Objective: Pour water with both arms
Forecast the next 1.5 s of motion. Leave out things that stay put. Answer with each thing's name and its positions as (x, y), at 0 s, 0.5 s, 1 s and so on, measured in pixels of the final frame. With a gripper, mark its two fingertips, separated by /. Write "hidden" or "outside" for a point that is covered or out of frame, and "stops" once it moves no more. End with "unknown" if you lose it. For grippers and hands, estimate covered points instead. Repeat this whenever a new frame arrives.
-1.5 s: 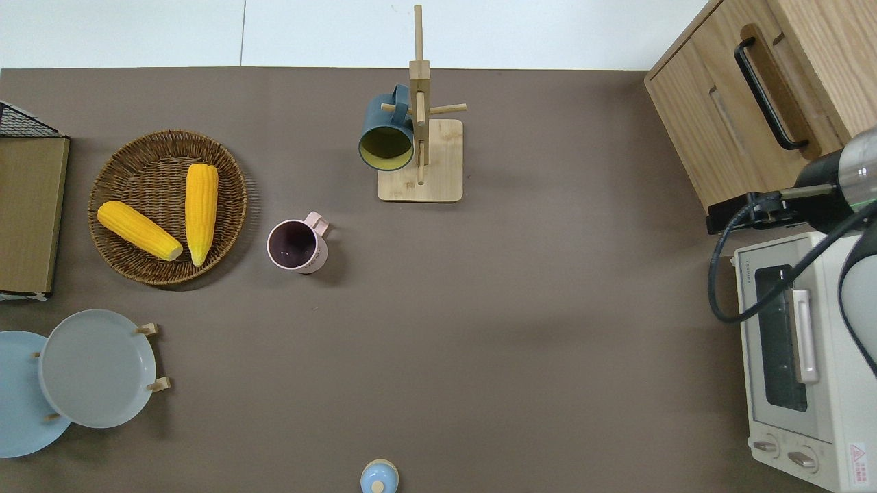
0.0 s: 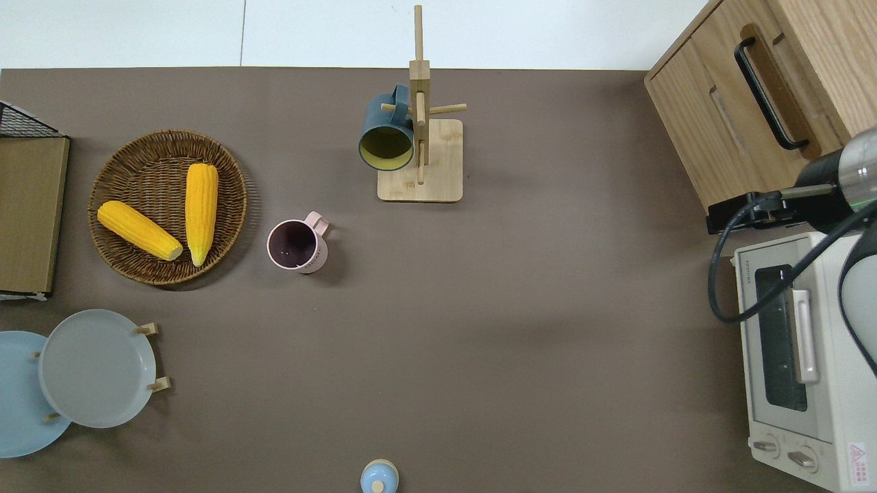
left gripper: outside outside (53, 228)/(41, 214) (100, 236)/(95, 220)

